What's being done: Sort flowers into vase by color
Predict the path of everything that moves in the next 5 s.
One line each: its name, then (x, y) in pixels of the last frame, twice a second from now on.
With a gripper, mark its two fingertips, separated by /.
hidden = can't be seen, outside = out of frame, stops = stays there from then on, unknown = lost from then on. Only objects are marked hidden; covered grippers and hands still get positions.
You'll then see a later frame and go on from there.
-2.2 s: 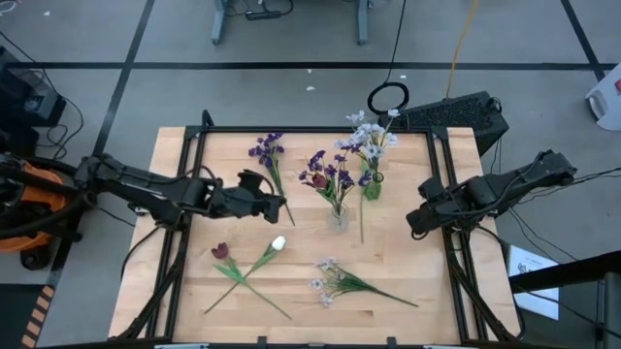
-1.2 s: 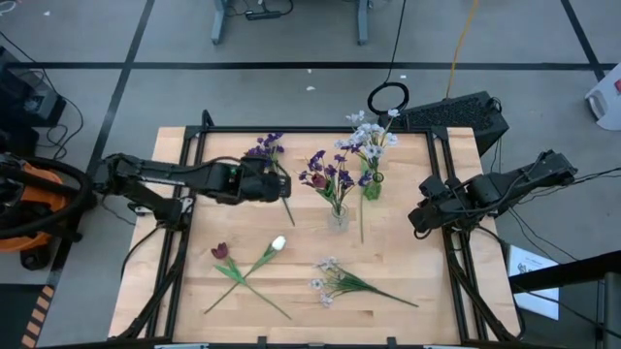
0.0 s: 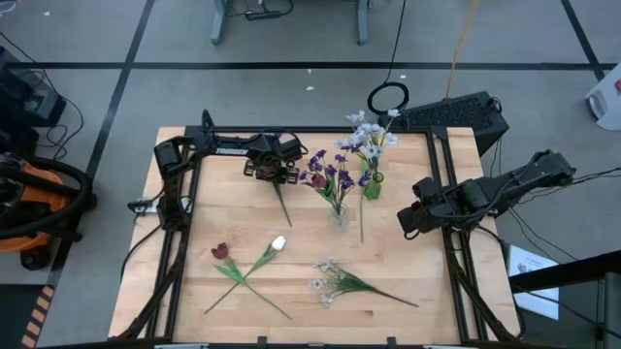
purple flower bunch: (271, 166) (262, 160) (253, 120) (266, 151) (278, 182) (304, 202) (326, 198) (325, 193) (332, 192) (337, 193) (338, 195)
robot's left gripper: (269, 181)/(277, 182) (255, 177)/(256, 177) (258, 146)/(258, 146) (277, 186)/(277, 187) (297, 205)/(297, 206) (326, 208)/(326, 209) (341, 202)/(341, 203) (340, 198)/(340, 199) (341, 198)/(342, 200) (344, 205)/(344, 207) (343, 206)/(344, 211)

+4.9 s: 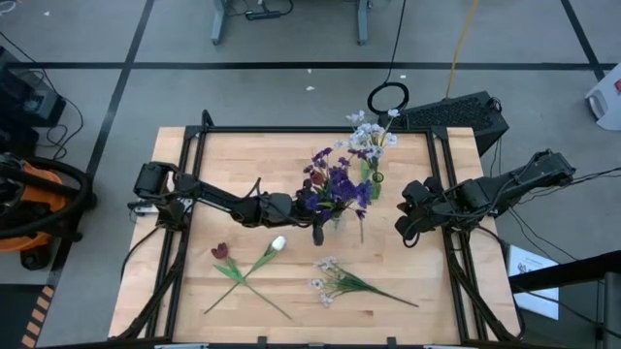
purple flower bunch: (338, 194) (340, 199) (333, 202) (319, 200) (318, 203) (323, 207) (324, 210) (314, 222) (296, 231) (290, 224) (292, 222)
clear glass vase: (338, 218) (338, 218) (334, 220) (325, 221) stops
purple bouquet with red tulip: (332, 175) (332, 175) (326, 180) (309, 181) stops
robot's left gripper: (343, 206)/(344, 210) (342, 205)/(345, 216) (329, 212)/(330, 223) (311, 213)/(314, 224) (318, 208)/(319, 219) (317, 221)/(315, 231) (313, 236)/(312, 237) (297, 232)/(297, 232) (283, 221)/(283, 222) (283, 214)/(283, 214) (282, 209)/(282, 215)

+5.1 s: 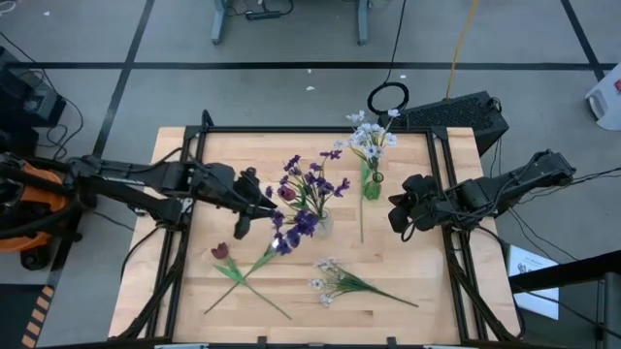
white flower bunch: (348, 283) (348, 283) (348, 283) (348, 283) (349, 283) (350, 282) (358, 277) (373, 263) (386, 201) (403, 170) (421, 150)
robot's left gripper: (277, 207)/(277, 214) (252, 199)/(252, 205) (255, 218)/(255, 224) (251, 221)/(251, 227) (251, 221)/(250, 227) (251, 221)/(251, 227) (254, 220)/(254, 226) (255, 218)/(255, 224) (255, 217)/(255, 223) (255, 208)/(256, 214) (255, 207)/(257, 212)
robot's right gripper: (390, 198)/(390, 198) (386, 201)/(386, 201) (359, 234)/(359, 234) (351, 267)/(353, 263) (347, 286)/(352, 267) (347, 294)/(350, 274) (352, 283)/(352, 282) (369, 265)/(369, 265) (376, 205)/(377, 205) (400, 159)/(400, 159) (405, 149)/(405, 149)

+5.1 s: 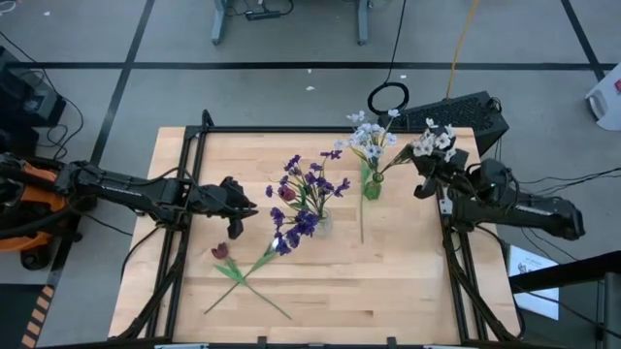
white flower bunch: (425, 146) (414, 145) (404, 144) (405, 142) (409, 140) (403, 141) (391, 146) (386, 150) (388, 154) stops
robot's left gripper: (256, 206)/(258, 212) (257, 205)/(258, 211) (257, 205)/(258, 211) (257, 205)/(258, 211) (257, 205)/(258, 211) (257, 205)/(258, 211) (258, 205)/(259, 210) (258, 205)/(259, 210) (258, 205)/(259, 210) (258, 205)/(259, 211) (260, 218)/(262, 224)
robot's right gripper: (406, 148)/(406, 148) (411, 141)/(411, 141) (392, 147)/(392, 147) (394, 141)/(394, 141) (400, 140)/(400, 139) (386, 146)/(387, 146) (375, 154)/(375, 154) (375, 166)/(378, 160) (397, 172)/(404, 161) (418, 193)/(424, 190) (419, 200)/(420, 200)

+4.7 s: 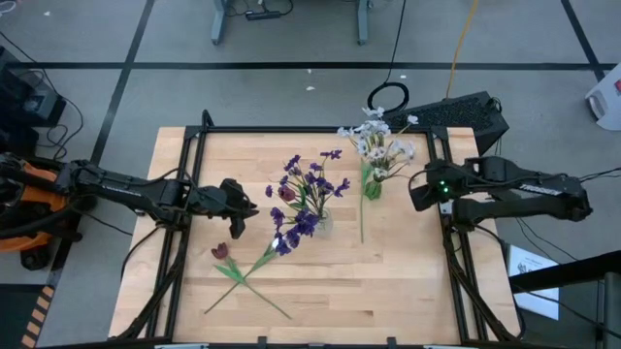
dark red tulip: (239, 276) (239, 276) (239, 276) (239, 276) (239, 276) (239, 276) (239, 276) (239, 275) (243, 262) (247, 235) (262, 222)
robot's left gripper: (257, 207)/(259, 212) (263, 227)/(265, 233) (258, 237)/(263, 238) (246, 264)/(251, 263) (238, 280)/(244, 278) (233, 274)/(239, 273) (230, 280)/(236, 279) (234, 275)/(236, 274) (242, 257)/(242, 256) (245, 234)/(245, 234) (250, 228)/(250, 229)
robot's right gripper: (418, 197)/(419, 197) (421, 199)/(421, 199) (418, 208)/(418, 208) (412, 211)/(412, 211) (411, 211)/(411, 211) (409, 210)/(409, 210) (404, 208)/(404, 208) (399, 206)/(399, 206) (398, 206)/(398, 206) (398, 204)/(398, 204) (400, 212)/(400, 212)

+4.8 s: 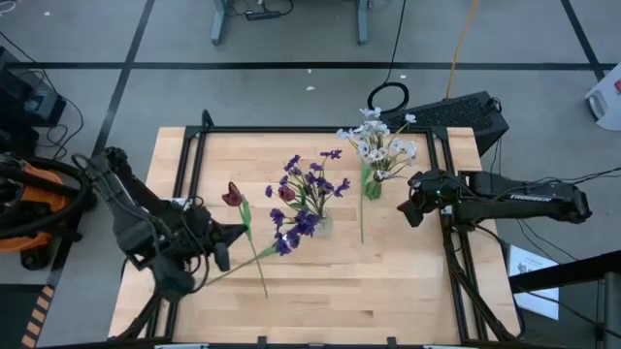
dark red tulip: (246, 225) (284, 217) (322, 209) (346, 202) (361, 198) (360, 199) (360, 199) (360, 200) (360, 201) (360, 201) (355, 198)
robot's left gripper: (247, 226)/(247, 227) (261, 228)/(262, 229) (323, 219)/(323, 219) (360, 204)/(360, 205) (359, 207)/(359, 207) (357, 208)/(357, 209) (357, 206)/(357, 207) (356, 206)/(356, 207) (356, 206)/(357, 208) (353, 200)/(355, 208) (288, 191)/(291, 200)
robot's right gripper: (398, 209)/(398, 209) (402, 208)/(402, 208) (397, 221)/(397, 221) (384, 221)/(384, 221) (365, 217)/(365, 212) (363, 220)/(364, 210) (352, 219)/(354, 209) (352, 215)/(353, 209) (352, 212)/(353, 211) (353, 212)/(353, 211) (349, 208)/(349, 208)

